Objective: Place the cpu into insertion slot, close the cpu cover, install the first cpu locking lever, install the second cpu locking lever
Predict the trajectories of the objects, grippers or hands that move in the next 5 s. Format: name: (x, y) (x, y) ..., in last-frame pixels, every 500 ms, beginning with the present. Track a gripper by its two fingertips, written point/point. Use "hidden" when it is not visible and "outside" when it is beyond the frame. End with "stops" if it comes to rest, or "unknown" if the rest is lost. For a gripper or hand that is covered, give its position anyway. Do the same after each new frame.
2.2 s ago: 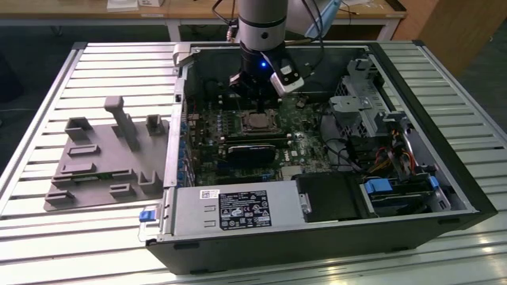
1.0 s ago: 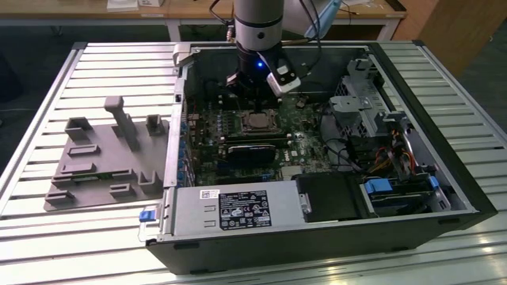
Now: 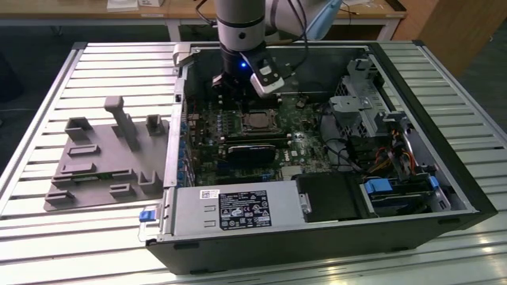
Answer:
gripper: (247, 115)/(246, 115) (240, 116)/(240, 116) (236, 116)/(236, 116) (233, 115)/(233, 115) (231, 112)/(231, 112) (231, 108)/(230, 108) (230, 104)/(230, 104) (230, 101)/(230, 101) (230, 101)/(230, 101) (233, 101)/(233, 101) (238, 101)/(238, 101)

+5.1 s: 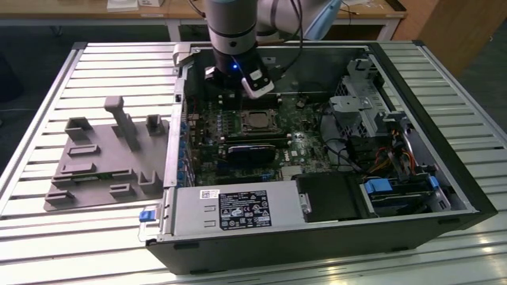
metal cpu locking lever: (242, 101) (251, 104) stops
gripper: (239, 101)/(239, 101) (245, 100)/(245, 100) (247, 100)/(246, 100) (247, 100)/(246, 100) (250, 100)/(250, 100) (253, 100)/(253, 100) (254, 103)/(254, 103) (255, 104)/(255, 104) (258, 105)/(258, 105) stops

